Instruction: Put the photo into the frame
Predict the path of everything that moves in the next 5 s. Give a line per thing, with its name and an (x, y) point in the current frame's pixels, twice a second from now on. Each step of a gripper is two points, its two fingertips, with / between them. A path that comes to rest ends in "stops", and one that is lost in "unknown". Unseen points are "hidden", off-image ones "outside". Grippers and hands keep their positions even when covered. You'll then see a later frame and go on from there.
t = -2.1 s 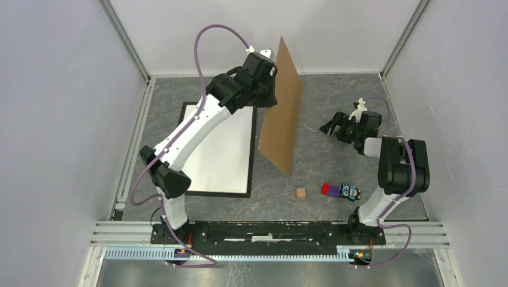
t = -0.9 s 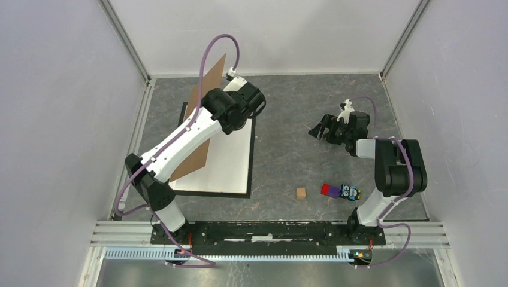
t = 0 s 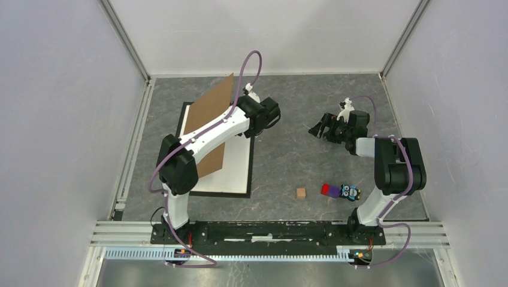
brown backing board: (204, 134) (204, 136) (203, 138) (203, 138) (204, 138) (206, 141) (208, 145) (208, 147) (208, 147) (215, 147) (253, 148)
black picture frame with white sheet: (214, 147) (214, 147) (210, 147) (210, 147) (209, 147) (208, 147) (208, 147) (208, 147) (208, 147) (215, 147) (251, 147)
robot's left gripper: (217, 125)/(217, 125) (218, 128)/(218, 128) (218, 132)/(218, 132) (219, 132)/(219, 132) (220, 132)/(220, 132) (220, 134)/(223, 137) (223, 139)/(243, 148) (182, 126)/(201, 115) (161, 138)/(171, 122) (178, 136)/(185, 119) (211, 140)/(216, 123)
robot's right gripper: (310, 131)/(323, 134) (310, 131)/(323, 134) (310, 130)/(323, 133) (310, 130)/(323, 133) (309, 130)/(323, 133) (309, 130)/(322, 133) (309, 129)/(322, 132) (309, 130)/(322, 132) (274, 132)/(287, 132) (257, 137)/(270, 138) (275, 132)/(289, 133)

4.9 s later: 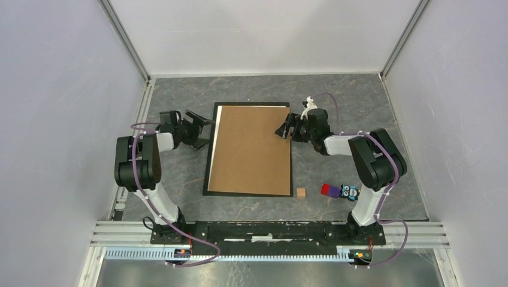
robot's right gripper: (275, 132)/(289, 134) (275, 121)/(290, 120) (283, 129)/(294, 128) (283, 131)/(292, 130) (280, 129)/(289, 129) (277, 126)/(285, 125) (272, 144)/(288, 135) (267, 183)/(281, 167) (267, 183)/(279, 167) (264, 182)/(276, 166) (263, 178)/(275, 163)

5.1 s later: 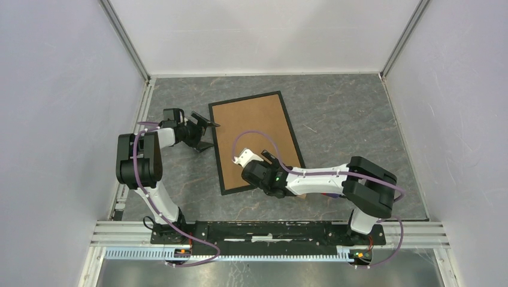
robot's left gripper: (214, 144)/(219, 126) (212, 145)/(219, 127) (208, 130)/(219, 115) (244, 139)/(261, 135) (252, 144)/(270, 141) (270, 151)/(287, 148) (271, 157)/(287, 154) (270, 156)/(286, 153) (268, 156)/(284, 152) stops
robot's right gripper: (263, 177)/(275, 162) (266, 166)/(283, 154) (291, 151)/(310, 148) (299, 155)/(308, 154) (292, 165)/(298, 164) (294, 166)/(309, 164) (297, 155)/(305, 154) (294, 155)/(299, 154) (293, 156)/(297, 156) (292, 156)/(296, 155) (288, 154)/(293, 153)

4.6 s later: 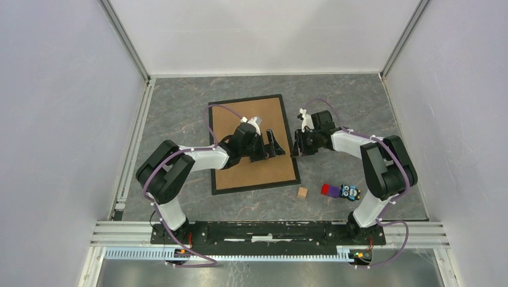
robot's left gripper: (268, 156)/(283, 152) (265, 155)/(281, 151) (265, 155)/(281, 151) (265, 155)/(281, 151) (265, 155)/(281, 151) (265, 155)/(281, 150) (265, 155)/(280, 150) (264, 144)/(280, 139) (255, 133)/(271, 126) stops
robot's right gripper: (291, 156)/(296, 155) (288, 155)/(293, 154) (290, 154)/(298, 152) (291, 153)/(298, 151) (289, 154)/(295, 153) (289, 155)/(295, 153) (289, 154)/(298, 152) (283, 120)/(292, 121) (285, 126)/(291, 126) stops

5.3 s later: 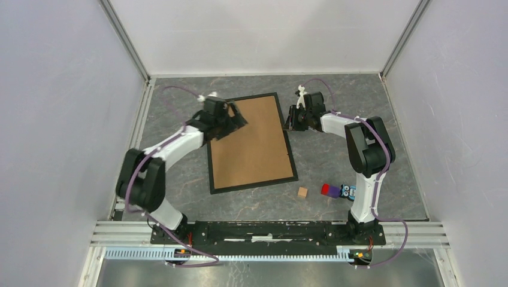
brown backing board: (248, 141) (247, 140) (246, 139) (245, 135) (250, 139) (258, 147) stops
black picture frame with white sheet: (248, 141) (247, 140) (246, 139) (245, 135) (250, 139) (258, 147) stops
robot's left gripper: (228, 132)/(245, 122) (199, 155)/(209, 147) (207, 152)/(211, 149) (207, 151)/(211, 148) (210, 152)/(214, 150) (221, 161)/(225, 160) stops
robot's right gripper: (284, 128)/(288, 128) (283, 127)/(287, 127) (282, 125)/(286, 125) (275, 117)/(280, 116) (277, 125)/(282, 124) (294, 147)/(303, 145) (298, 132)/(304, 132) (298, 138)/(302, 138) (298, 138)/(302, 137) stops

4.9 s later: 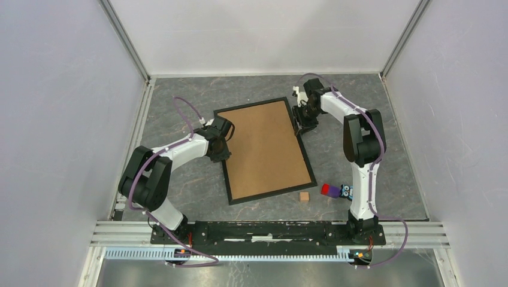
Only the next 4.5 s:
robot's right gripper: (296, 135)/(301, 134) (291, 132)/(299, 130) (298, 120)/(305, 119) (290, 115)/(296, 115) stops

